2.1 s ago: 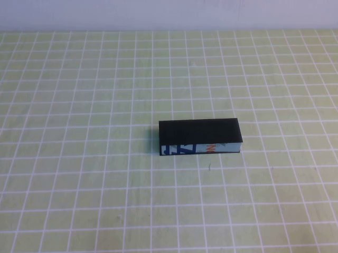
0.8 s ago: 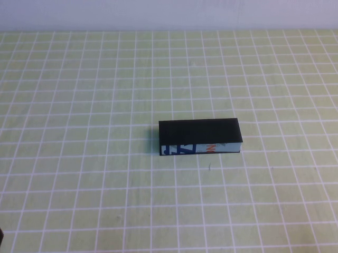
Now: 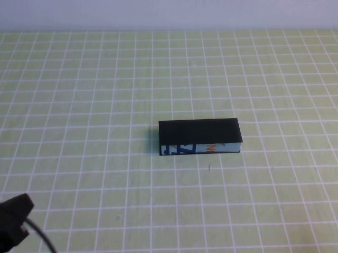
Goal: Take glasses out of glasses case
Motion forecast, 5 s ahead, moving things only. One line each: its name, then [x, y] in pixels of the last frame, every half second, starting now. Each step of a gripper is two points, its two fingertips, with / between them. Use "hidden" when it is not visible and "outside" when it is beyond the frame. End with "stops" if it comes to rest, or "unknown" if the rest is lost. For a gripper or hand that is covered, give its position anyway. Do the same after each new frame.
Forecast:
robot's left gripper: [23, 204]/[23, 204] [75, 144]/[75, 144] [136, 106]/[136, 106] [166, 108]/[166, 108] [169, 118]/[169, 118] [169, 119]/[169, 119] [169, 119]/[169, 119] [164, 118]/[164, 118] [164, 117]/[164, 117] [166, 122]/[166, 122] [167, 122]/[167, 122]
robot's right gripper: outside outside outside outside outside outside [275, 144]/[275, 144] [211, 158]/[213, 151] [204, 152]/[208, 136] [202, 149]/[205, 132] [197, 153]/[199, 137]

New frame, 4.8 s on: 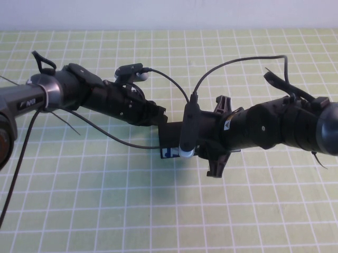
black glasses case with printed sides: [201, 138] [201, 138] [200, 137] [200, 138] [199, 139] [197, 139] [196, 139] [195, 139] [194, 141] [193, 143] [196, 138]
robot's left gripper: [167, 122]/[167, 122] [167, 122]/[167, 122] [167, 122]/[167, 122] [154, 100]/[154, 100] [168, 118]/[168, 118] [167, 116]/[167, 116] [154, 128]/[154, 128] [164, 132]/[164, 132] stops
robot's right gripper: [197, 151]/[199, 134] [196, 150]/[198, 135] [196, 140]/[197, 137] [195, 127]/[195, 126] [193, 122]/[194, 121] [193, 122]/[193, 121] [192, 119]/[192, 119] [191, 118]/[192, 117] [185, 108]/[190, 101] [185, 149]/[185, 148] [195, 142]/[195, 142]

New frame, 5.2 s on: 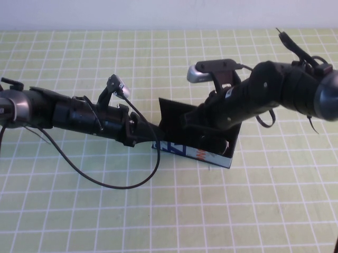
black glasses case with printed sides: [197, 135] [202, 115] [205, 119] [196, 125] [181, 134] [178, 131] [176, 127] [174, 125] [175, 128] [174, 135] [173, 128]
black-framed glasses: [200, 142] [196, 126] hidden [189, 124] [174, 141] [175, 139] [175, 137] [176, 135] [176, 135] [176, 137] [174, 139]
robot's left gripper: [164, 136]/[164, 136] [163, 140]/[163, 140] [162, 140]/[162, 140] [156, 127]/[156, 127] [152, 108]/[152, 108] [150, 112]/[150, 112] [150, 119]/[150, 119] [149, 135]/[149, 135] [149, 136]/[149, 136] [149, 136]/[149, 136] [146, 131]/[146, 131]
robot's right gripper: [196, 126]/[196, 126] [203, 106]/[204, 106] [206, 118]/[206, 118] [184, 122]/[184, 122] [170, 137]/[170, 137] [169, 139]/[169, 139] [192, 142]/[193, 142] [205, 114]/[205, 114] [186, 110]/[186, 110] [185, 115]/[185, 115] [173, 110]/[173, 110]

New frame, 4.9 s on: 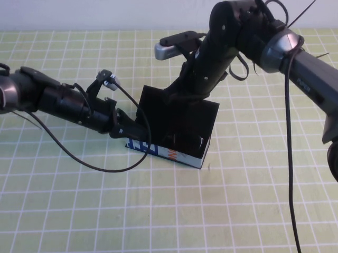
black-framed glasses: [174, 139] [174, 139] [174, 139] [174, 138] [174, 138] [173, 139] [172, 134] [196, 124] [236, 110] [255, 152] [253, 168]
robot's left gripper: [147, 134]/[147, 134] [144, 122]/[144, 122] [133, 115]/[133, 115] [133, 115]/[133, 115] [133, 115]/[133, 115] [133, 115]/[133, 115] [133, 115]/[133, 115] [133, 107]/[133, 107] [125, 76]/[125, 76] stops
robot's right gripper: [180, 107]/[180, 107] [157, 121]/[159, 119] [164, 135]/[170, 124] [166, 138]/[171, 124] [169, 142]/[174, 129] [167, 146]/[172, 134] [167, 144]/[169, 139] [163, 117]/[164, 114] [209, 90]/[212, 88] [259, 158]/[262, 157] [243, 163]/[252, 164]

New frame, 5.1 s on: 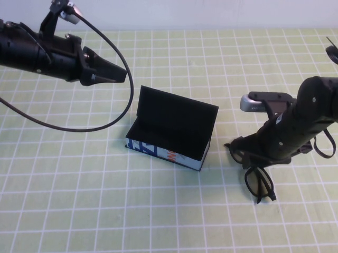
robot's left gripper: [124, 76]/[124, 76] [118, 65]/[118, 65] [55, 90]/[55, 90] [13, 176]/[13, 176] outside outside outside outside outside outside outside
robot's right gripper: [244, 164]/[256, 165] [280, 176]/[295, 175] outside outside outside outside outside outside stops

